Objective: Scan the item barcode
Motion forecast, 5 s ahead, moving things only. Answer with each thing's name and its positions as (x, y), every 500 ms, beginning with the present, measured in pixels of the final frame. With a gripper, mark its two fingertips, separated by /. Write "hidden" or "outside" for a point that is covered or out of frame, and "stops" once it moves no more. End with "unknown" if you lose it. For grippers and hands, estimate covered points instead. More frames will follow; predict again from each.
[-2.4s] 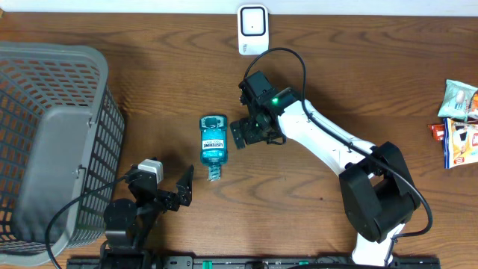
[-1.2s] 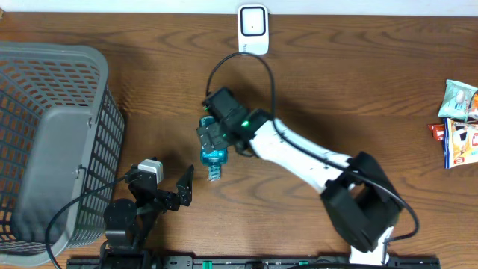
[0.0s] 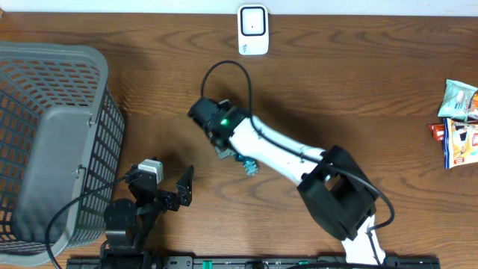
teal mouthwash bottle: (234, 140) (255, 137) (256, 137) (258, 135) (264, 132) (275, 130) (280, 128) (277, 127) (272, 128) (271, 129) (268, 133)
robot's right gripper: (233, 144)/(242, 139) (252, 141)/(259, 139) (251, 141)/(257, 138) (258, 136)/(264, 133) (255, 137)/(259, 134) (274, 133)/(279, 129) (276, 132)/(283, 128) (277, 129)/(280, 127) (270, 131)/(274, 128) (270, 134)/(275, 131) (263, 138)/(266, 136)

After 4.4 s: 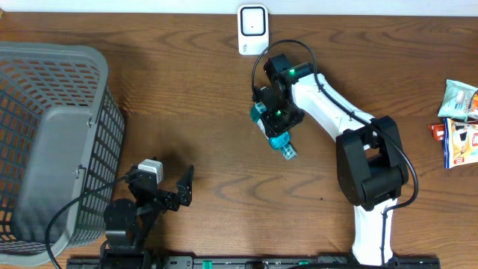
teal mouthwash bottle: (272, 129) (268, 132) (266, 137) (265, 137) (265, 137) (264, 123) (270, 89) (248, 6) (270, 25) hidden (444, 87)
robot's right gripper: (269, 135)/(277, 130) (267, 135)/(271, 133) (266, 140)/(268, 140) (267, 140)/(267, 140) (267, 140)/(267, 140) (264, 134)/(264, 133) (269, 92)/(272, 90) (254, 23)/(258, 19) (271, 26)/(274, 22) (333, 31)/(337, 28) (444, 69)/(450, 68)

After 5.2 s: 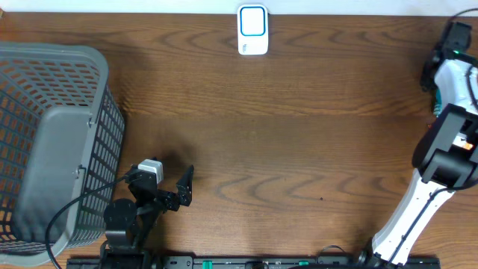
robot's right gripper: (448, 80)/(458, 81) (439, 68)/(474, 84) outside/(459, 8) (333, 11)/(370, 20) (350, 32)/(407, 36) (455, 138)/outside outside outside outside (461, 163)/outside (400, 134)/(440, 150)

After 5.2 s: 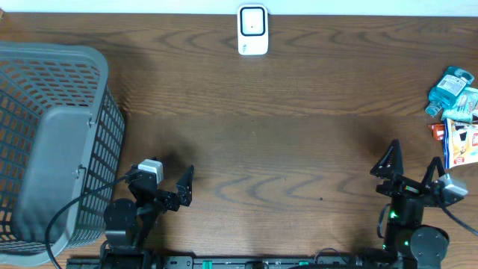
robot's left gripper: (158, 160)/(191, 168) (158, 160)/(191, 168) (158, 160)/(191, 168) (151, 156)/(187, 163) (135, 153)/(173, 155) stops
robot's right gripper: (396, 140)/(434, 156) (381, 147)/(415, 163) (381, 147)/(415, 163) (381, 147)/(415, 163) (381, 147)/(415, 163) (380, 147)/(415, 163) (383, 147)/(418, 163) (362, 151)/(405, 155) stops

